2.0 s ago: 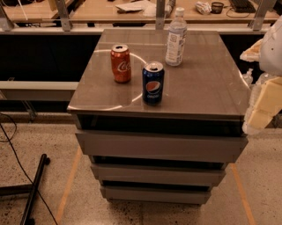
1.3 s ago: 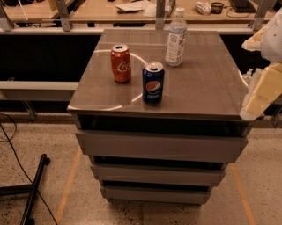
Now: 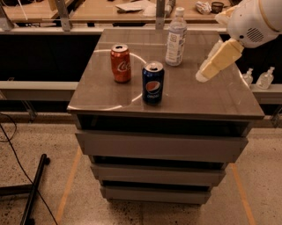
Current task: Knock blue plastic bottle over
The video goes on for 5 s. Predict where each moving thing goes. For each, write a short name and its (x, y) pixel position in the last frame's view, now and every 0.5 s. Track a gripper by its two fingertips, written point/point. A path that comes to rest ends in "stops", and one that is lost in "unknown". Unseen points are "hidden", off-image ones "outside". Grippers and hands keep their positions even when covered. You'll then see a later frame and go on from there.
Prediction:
clear plastic bottle with white label: (176, 39) (176, 39) (176, 39) (176, 39) (176, 39) (176, 39) (176, 39) (176, 39) (177, 38) (178, 37) (182, 34)
robot gripper with cream fingers: (200, 78)/(204, 67) (201, 65)/(205, 55) (204, 45)/(207, 38) (200, 37)/(203, 31) (192, 37)/(195, 31) (184, 40)/(187, 34) (178, 43)/(182, 36) (174, 42)/(178, 35) (172, 40)/(175, 33) (172, 37)/(175, 31) (175, 35)/(177, 29)

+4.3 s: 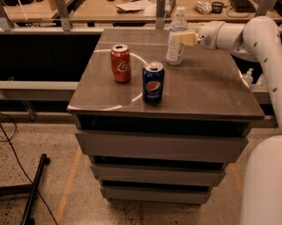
clear plastic bottle with white label: (177, 38) (180, 35) (184, 33) (189, 30) (196, 32) (210, 43) (213, 53) (210, 63) (204, 71) (202, 74) (193, 81)
robot gripper with cream fingers: (171, 38)/(174, 32) (174, 36)/(176, 30) (177, 34)/(179, 28) (182, 32)/(183, 26) (187, 33)/(189, 28) (198, 43)/(199, 37) (199, 53)/(200, 46) (196, 63)/(196, 55) (189, 72)/(190, 65) (189, 74)/(190, 66) (186, 78)/(188, 68)

